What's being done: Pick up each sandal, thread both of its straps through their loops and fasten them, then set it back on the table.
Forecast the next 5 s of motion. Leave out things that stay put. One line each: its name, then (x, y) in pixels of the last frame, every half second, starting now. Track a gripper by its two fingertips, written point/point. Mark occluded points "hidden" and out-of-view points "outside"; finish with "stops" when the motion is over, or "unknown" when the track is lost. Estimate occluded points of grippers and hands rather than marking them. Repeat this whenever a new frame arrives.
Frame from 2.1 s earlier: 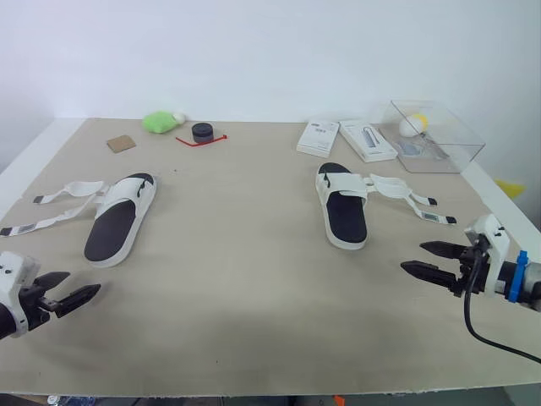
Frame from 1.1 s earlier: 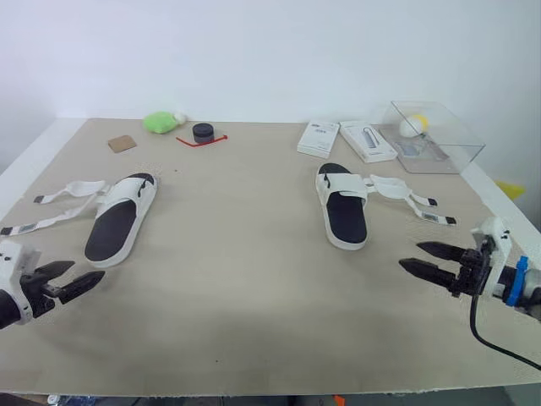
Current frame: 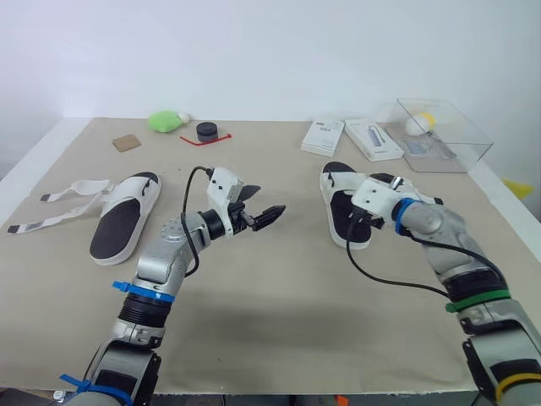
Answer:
white and black sandal: (347, 203) (336, 212) (325, 221) (311, 234) (288, 263) (288, 272) stops
left gripper: (286, 206)/(261, 187) (267, 200)/(244, 183) (248, 195)/(226, 179) (230, 194)/(210, 179) (220, 208)/(201, 193) (221, 214)/(201, 199) (232, 231)/(220, 219) (242, 257)/(239, 254) (248, 271)/(245, 267) stops
right gripper: (345, 203)/(365, 178) (330, 204)/(345, 190) (315, 204)/(325, 203) (298, 212)/(304, 220) (273, 247)/(280, 253) (274, 233)/(288, 260) (312, 212)/(328, 219) (324, 195)/(337, 179) (309, 193)/(316, 200) (301, 197)/(306, 203) (292, 201)/(296, 206)

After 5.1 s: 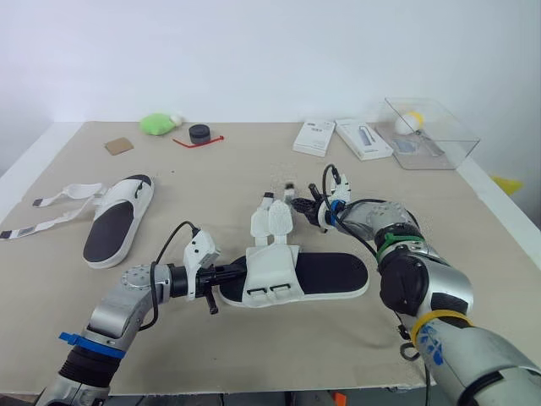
right gripper: (291, 201)/(294, 206) (295, 178)/(298, 182) (275, 197)/(278, 201) (279, 290)/(277, 284) (314, 344)/(299, 293) (297, 355)/(298, 320) (276, 343)/(280, 328) (278, 307)/(280, 305) (289, 263)/(292, 261) (287, 260)/(289, 259) (285, 260)/(288, 259)

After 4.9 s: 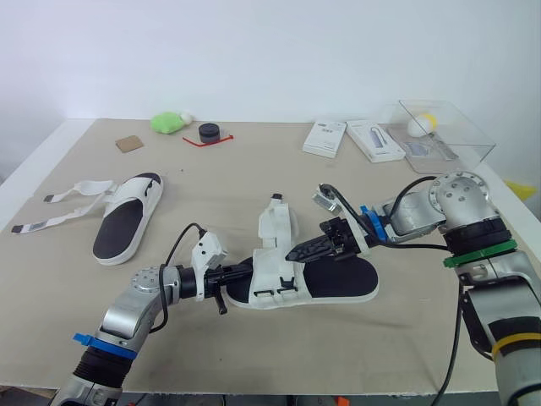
right gripper: (285, 258)/(287, 257) (286, 268)/(289, 266) (288, 278)/(290, 276) (289, 288)/(292, 285) (300, 285)/(303, 277) (293, 310)/(299, 304) (283, 307)/(285, 302) (297, 346)/(300, 343) (307, 339)/(309, 315) (317, 349)/(304, 319) (295, 332)/(298, 329)

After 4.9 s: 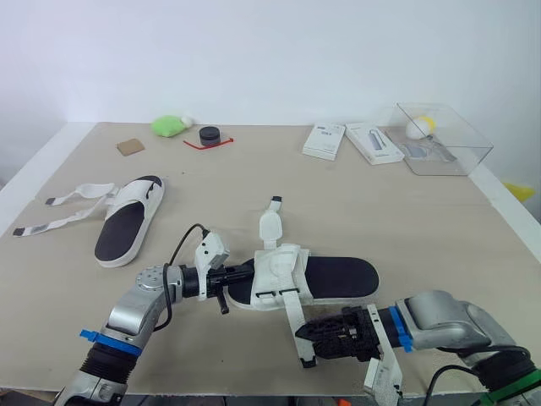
right gripper: (295, 335)/(298, 332) (294, 318)/(298, 320) (281, 244)/(284, 244) (284, 228)/(287, 226) (287, 230)/(290, 228) (285, 211)/(289, 211) (282, 186)/(287, 190) (274, 179)/(283, 188) (258, 198)/(276, 214) (261, 203)/(265, 206) (262, 238)/(265, 242)

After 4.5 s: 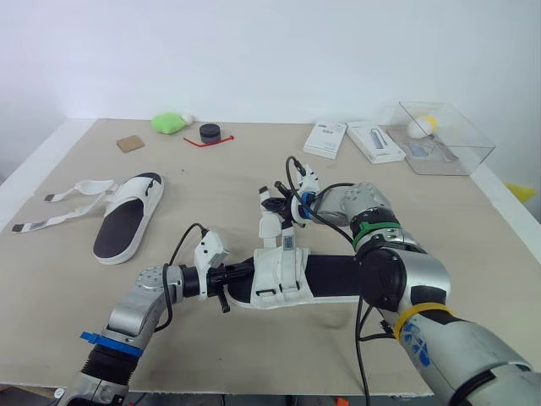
right gripper: (261, 203)/(265, 206) (262, 238)/(265, 242) (262, 273)/(265, 279) (268, 303)/(273, 294) (273, 332)/(282, 309) (280, 344)/(289, 319) (287, 342)/(296, 326) (273, 342)/(282, 331) (253, 319)/(256, 317) (273, 287)/(277, 285) (267, 261)/(271, 259)

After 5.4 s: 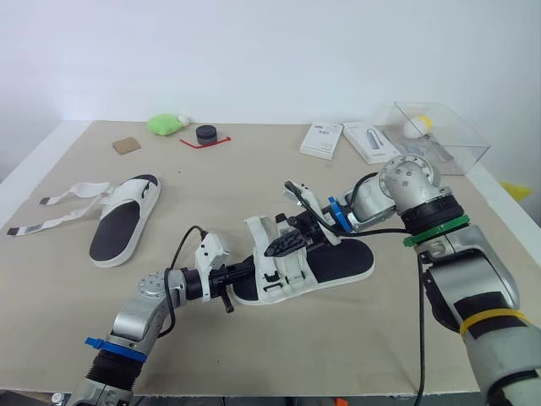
right gripper: (264, 255)/(267, 253) (262, 260)/(265, 258) (265, 263)/(269, 262) (269, 267)/(272, 266) (268, 280)/(271, 278) (274, 292)/(283, 278) (266, 289)/(280, 272) (268, 309)/(283, 292) (271, 320)/(287, 307) (257, 310)/(265, 303) (269, 298)/(271, 294)

